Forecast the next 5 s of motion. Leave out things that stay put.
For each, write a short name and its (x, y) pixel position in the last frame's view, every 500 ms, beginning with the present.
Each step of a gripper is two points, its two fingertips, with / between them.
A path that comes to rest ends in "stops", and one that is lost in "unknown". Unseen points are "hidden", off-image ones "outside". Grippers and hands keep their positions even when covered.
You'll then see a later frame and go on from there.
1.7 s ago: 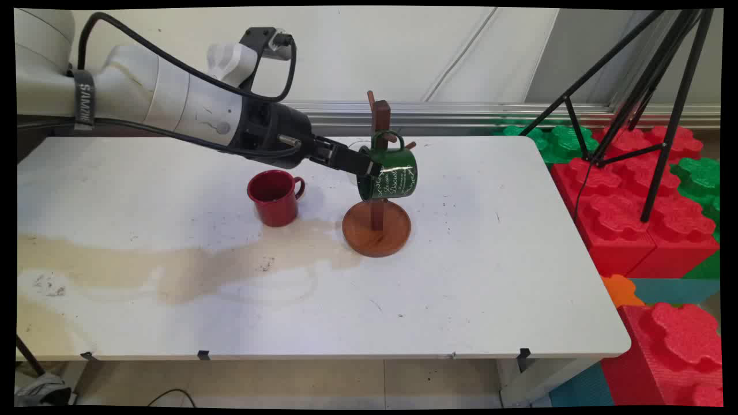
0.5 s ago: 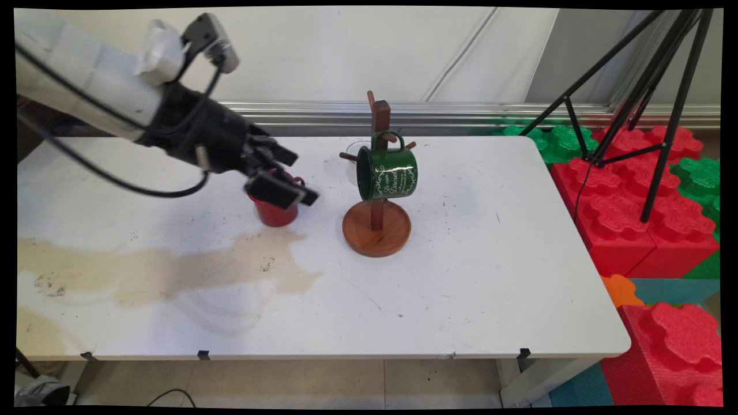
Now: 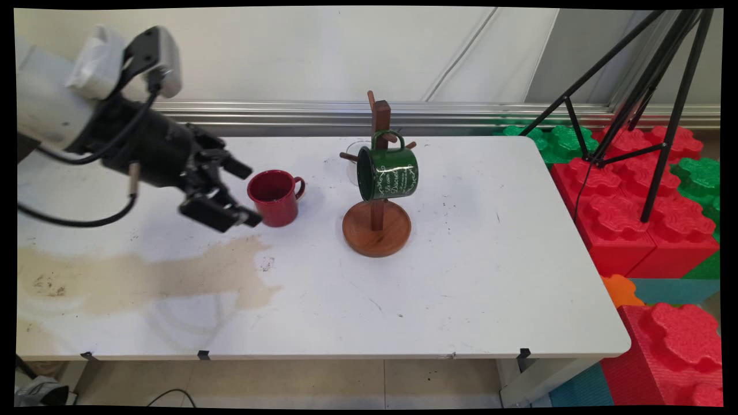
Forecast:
robot gripper: (261, 219)/(251, 173) (210, 237)/(206, 186) (196, 240)/(194, 187) (187, 242)/(186, 186) (206, 234)/(202, 179) (257, 224)/(247, 170) (308, 213)/(292, 162) (354, 208)/(331, 160) (381, 207)/(356, 165) (395, 204)/(370, 164) (397, 199)/(376, 166)

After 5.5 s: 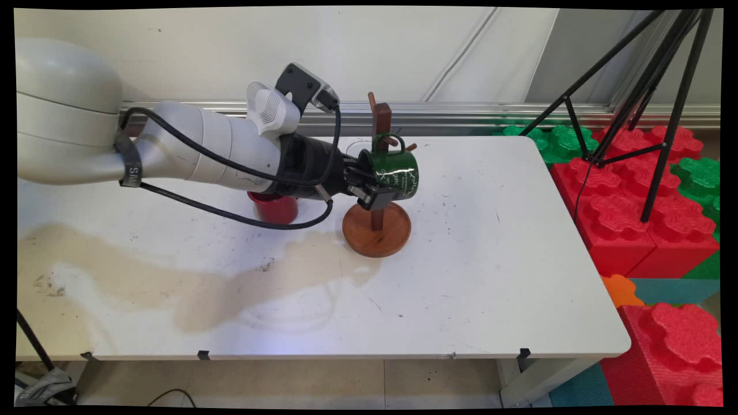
green patterned mug: (387, 172) (381, 168) (380, 166) (397, 179) (375, 195) (336, 206) (273, 194) (230, 194) (209, 207) (199, 218) (202, 226)
robot gripper: (394, 193)/(381, 174) (388, 184)/(382, 178) (386, 183)/(381, 178) (402, 200)/(396, 193) (373, 218)/(368, 210) (327, 229)/(324, 221) (263, 218)/(261, 210) (221, 217)/(220, 209) (202, 227)/(201, 219) (194, 237)/(194, 229) (198, 243)/(198, 235)

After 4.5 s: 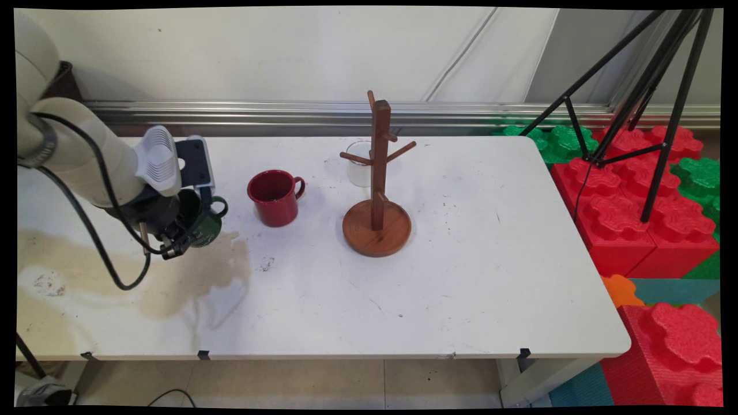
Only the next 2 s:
green patterned mug: (198, 219) (202, 226) (211, 233) stops
robot gripper: (194, 237)/(194, 229) (199, 244)/(199, 236) (210, 250)/(210, 242) (214, 258)/(213, 239) (218, 266)/(216, 236)

